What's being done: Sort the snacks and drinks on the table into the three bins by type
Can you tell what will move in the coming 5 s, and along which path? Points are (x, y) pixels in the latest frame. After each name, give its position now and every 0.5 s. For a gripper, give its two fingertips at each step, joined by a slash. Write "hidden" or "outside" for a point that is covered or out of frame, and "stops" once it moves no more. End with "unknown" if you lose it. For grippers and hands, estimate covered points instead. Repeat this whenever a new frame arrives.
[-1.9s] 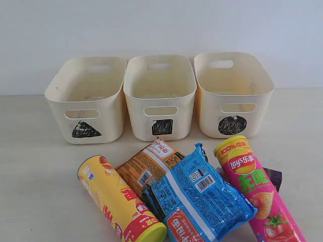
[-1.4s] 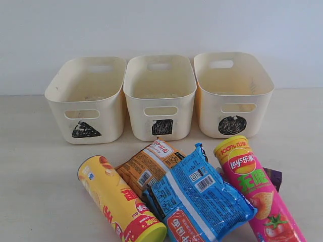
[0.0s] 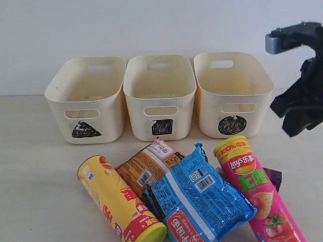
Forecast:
pink chip can: (259, 195) (259, 195) (259, 195) (259, 195) (243, 94) (131, 53) (85, 42) (87, 66) (94, 80) (99, 82) (105, 83)
yellow chip can: (121, 201) (121, 201) (121, 201) (120, 201) (114, 204) (117, 203) stops
robot's right gripper: (287, 130)/(302, 124) (244, 153)/(279, 142) (225, 166)/(258, 159) (220, 164)/(245, 161) (226, 81)/(251, 73) outside (50, 12)/outside (58, 47)/(79, 30) (74, 45)/(100, 34) (125, 18)/(125, 18) (109, 4)/(109, 4)

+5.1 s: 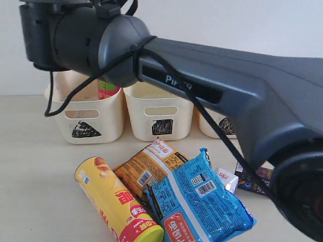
blue snack bag: (199, 201) (199, 201) (199, 201) (199, 201) (199, 201) (198, 202) (199, 192) (200, 167) (229, 44) (233, 30) (232, 76)
robot's right gripper: (91, 8)/(92, 8) (18, 99)/(18, 99) (52, 119)/(52, 118) (205, 173)/(205, 173) (222, 170)/(233, 167) (186, 196)/(213, 186) (195, 203)/(203, 200) (195, 153)/(196, 152) (226, 38)/(227, 38) (232, 27)/(233, 26) (227, 67)/(228, 66)

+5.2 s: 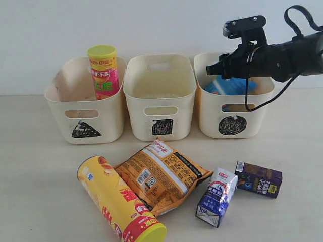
purple juice carton: (258, 179) (258, 179) (258, 179) (258, 179) (258, 179) (259, 179) (251, 145) (213, 86) (169, 44) (171, 49) (175, 63)
robot's right gripper: (218, 68)/(235, 64) (249, 45)/(250, 45) (282, 92)/(282, 92) (282, 126)/(282, 126) (260, 170)/(273, 149) (252, 189)/(263, 169) (257, 169)/(262, 161) (209, 71)/(217, 68) (162, 49)/(172, 45) (160, 58)/(169, 53) (171, 73)/(179, 70)

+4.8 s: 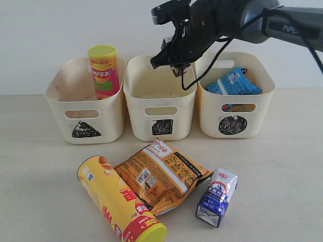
purple juice carton: (177, 56) (173, 74) (165, 108) stops
blue and white milk carton: (217, 197) (217, 197) (217, 197) (217, 197) (217, 197) (217, 197) (219, 197) (220, 197) (226, 196) (227, 168) (208, 92)
robot's right gripper: (173, 63)/(181, 59) (169, 79)/(177, 76) (166, 74)/(183, 68) (217, 81)/(217, 81) (247, 150)/(248, 150) (218, 191)/(254, 175) (205, 186)/(246, 185) (202, 189)/(239, 190) (212, 194)/(233, 194) (219, 174)/(240, 172) (198, 81)/(219, 79)

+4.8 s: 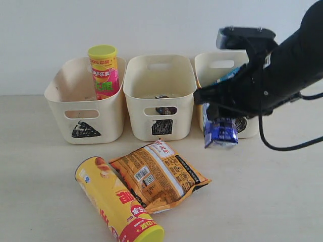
blue and white milk carton: (220, 122) (190, 47) (167, 55) (164, 84) (162, 93) (160, 101) (159, 105) stops
robot's right gripper: (210, 119)/(231, 118) (183, 48)/(202, 44) (160, 55)/(176, 51) (156, 76)/(175, 71) (179, 79)/(180, 78) (229, 108)/(230, 108) (264, 120)/(264, 120) (320, 155)/(320, 155) outside outside outside

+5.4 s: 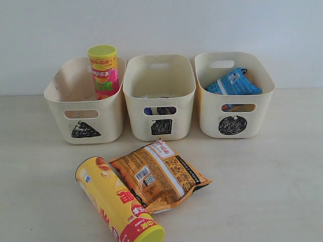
yellow chip can: (119, 202) (119, 202) (119, 202) (119, 202) (116, 202) (108, 202) (85, 72) (64, 51) (50, 37) (64, 51) (73, 67)
robot's left gripper: outside outside (34, 115)/(35, 118) (118, 188)/(93, 241) (140, 200)/outside (137, 190)/(118, 231) (94, 46)/(114, 91) outside (26, 10)/(56, 4) (51, 37)/(78, 34) (62, 55)/(88, 55)

